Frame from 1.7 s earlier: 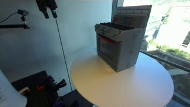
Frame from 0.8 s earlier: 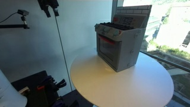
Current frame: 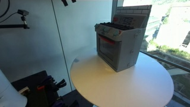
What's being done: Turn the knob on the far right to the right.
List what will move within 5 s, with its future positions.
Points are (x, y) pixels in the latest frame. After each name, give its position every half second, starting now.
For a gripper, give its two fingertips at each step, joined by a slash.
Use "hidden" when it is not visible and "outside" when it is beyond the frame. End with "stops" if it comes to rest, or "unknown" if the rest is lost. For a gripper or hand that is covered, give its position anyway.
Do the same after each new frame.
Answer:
gripper: (74, 3)/(67, 6) outside/(80, 3) (99, 1)/(91, 5) (103, 3)/(95, 7) (104, 5)/(96, 8) (111, 8)/(103, 9) (115, 17)/(108, 16) (116, 24)/(109, 22) (116, 24)/(109, 22) (116, 25)/(109, 23) (118, 27)/(110, 24)

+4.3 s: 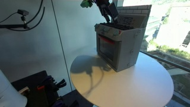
gripper: (116, 24)/(109, 22) (117, 26)/(110, 24) (119, 27)/(111, 25) (119, 28)/(111, 25) (119, 30)/(112, 27) (119, 30)/(113, 28) (119, 31)/(113, 28) (119, 31)/(114, 28) (118, 31)/(114, 29) (117, 31)/(116, 30) (117, 31)/(116, 30)

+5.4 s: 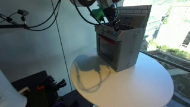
gripper: (117, 31)/(116, 30) (118, 31)/(117, 30) (118, 31)/(118, 30) (118, 32)/(118, 31) (119, 32)/(118, 30) (117, 33)/(116, 26) (112, 34)/(110, 27) (105, 34)/(102, 28) (100, 33)/(96, 28) (95, 29)/(91, 25) (90, 24)/(86, 21)

